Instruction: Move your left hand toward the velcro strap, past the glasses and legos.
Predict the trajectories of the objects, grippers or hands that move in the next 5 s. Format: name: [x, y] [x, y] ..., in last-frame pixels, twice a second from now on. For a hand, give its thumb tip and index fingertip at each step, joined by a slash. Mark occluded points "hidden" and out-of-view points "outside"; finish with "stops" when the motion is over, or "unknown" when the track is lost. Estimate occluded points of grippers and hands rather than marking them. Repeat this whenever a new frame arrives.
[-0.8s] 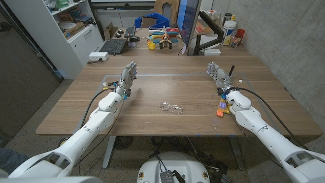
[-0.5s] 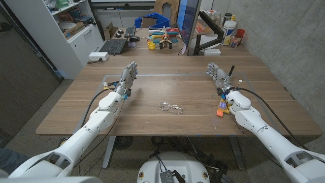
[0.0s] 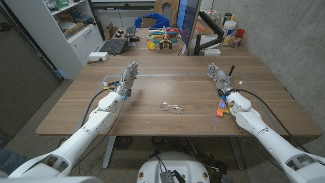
left robot hand: [131, 70]/[135, 62] [130, 70]/[134, 62] [129, 72]/[133, 63] [127, 73]/[132, 65] [125, 75]/[131, 66] [123, 75]/[130, 67] [120, 76]/[128, 67] [117, 76]/[126, 68] [116, 77]/[125, 69] stops

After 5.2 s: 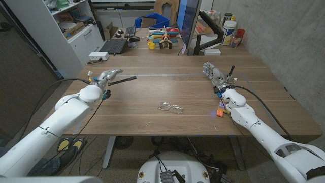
left robot hand: [113, 78]/[123, 70] [112, 78]/[122, 71] [112, 77]/[123, 71] [113, 77]/[123, 72] [113, 77]/[123, 73] [112, 77]/[122, 74] [112, 77]/[121, 75] stops

